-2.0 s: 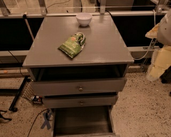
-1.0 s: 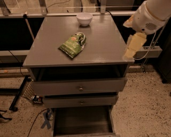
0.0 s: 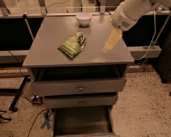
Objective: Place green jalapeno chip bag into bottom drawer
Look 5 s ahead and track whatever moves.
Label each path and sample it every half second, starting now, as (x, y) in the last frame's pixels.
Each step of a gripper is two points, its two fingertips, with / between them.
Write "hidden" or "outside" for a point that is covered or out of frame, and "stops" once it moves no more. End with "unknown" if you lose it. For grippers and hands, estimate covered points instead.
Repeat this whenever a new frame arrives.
green jalapeno chip bag: (73, 45) (73, 45) (73, 45) (73, 45) (73, 45) (73, 44) (73, 41) (77, 40) (77, 40) (77, 46) (75, 62)
robot gripper: (105, 51)/(107, 20) (95, 49)/(97, 19) (88, 48)/(91, 21) (82, 48)/(86, 24) (79, 47)/(83, 28) (78, 45)/(80, 34) (79, 39)/(80, 37) (83, 35)/(84, 32) (84, 35)/(85, 31) (84, 40)/(84, 37) (82, 55)/(83, 51)

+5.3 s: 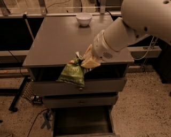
green jalapeno chip bag: (75, 72) (75, 85) (76, 90) (77, 102) (77, 110) (77, 115) (77, 116) (81, 118) (83, 121) (85, 122) (85, 123)
robot gripper: (82, 65)/(83, 60) (82, 78)/(83, 74) (83, 83)/(83, 79) (84, 96)/(84, 92) (83, 105)/(84, 102) (82, 111)/(83, 108) (83, 112)/(83, 109) (86, 115)/(87, 113) (88, 118)/(89, 116) (89, 120)/(90, 118) (89, 121)/(89, 119)

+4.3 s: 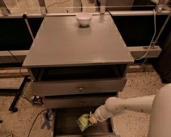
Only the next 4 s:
green jalapeno chip bag: (85, 122) (85, 123) (85, 123) (83, 122) (81, 121) (81, 120) (83, 121) (85, 123) (85, 123)
robot gripper: (89, 119)/(90, 117) (89, 120)/(90, 118) (89, 121)/(89, 119) (87, 120)/(87, 119) (84, 120)/(85, 118) (84, 119)/(85, 117) (83, 121)/(85, 116) (81, 124)/(85, 115) (80, 127)/(85, 113)

